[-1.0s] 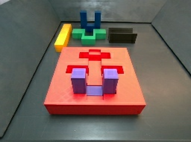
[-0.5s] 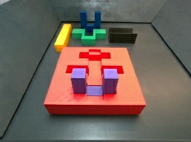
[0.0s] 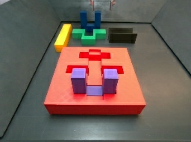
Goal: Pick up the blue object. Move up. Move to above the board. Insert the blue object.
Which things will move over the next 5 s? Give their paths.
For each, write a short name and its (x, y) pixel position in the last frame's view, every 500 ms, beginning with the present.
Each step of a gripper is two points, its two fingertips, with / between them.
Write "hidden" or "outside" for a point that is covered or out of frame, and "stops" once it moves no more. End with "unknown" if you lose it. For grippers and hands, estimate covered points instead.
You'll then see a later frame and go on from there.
gripper: (110, 9)/(93, 9) (108, 14)/(91, 14) (107, 16)/(91, 16) (104, 17)/(96, 16) (103, 15)/(96, 15) (102, 16)/(95, 16) (103, 6)/(95, 6) outside outside outside outside

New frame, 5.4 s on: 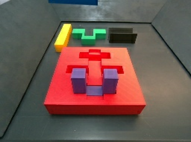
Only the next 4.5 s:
blue U-shaped block: (73, 1) (84, 7) (93, 18) (97, 32) (99, 41) (95, 41) (93, 41) (95, 41) (96, 42) (96, 47)
gripper: outside outside (115, 6)/(100, 5) (118, 28)/(105, 26) (118, 34)/(106, 33) (110, 34)/(98, 34) (114, 33)/(101, 33) (115, 34)/(102, 34) (114, 35)/(102, 35) (114, 40)/(102, 40)

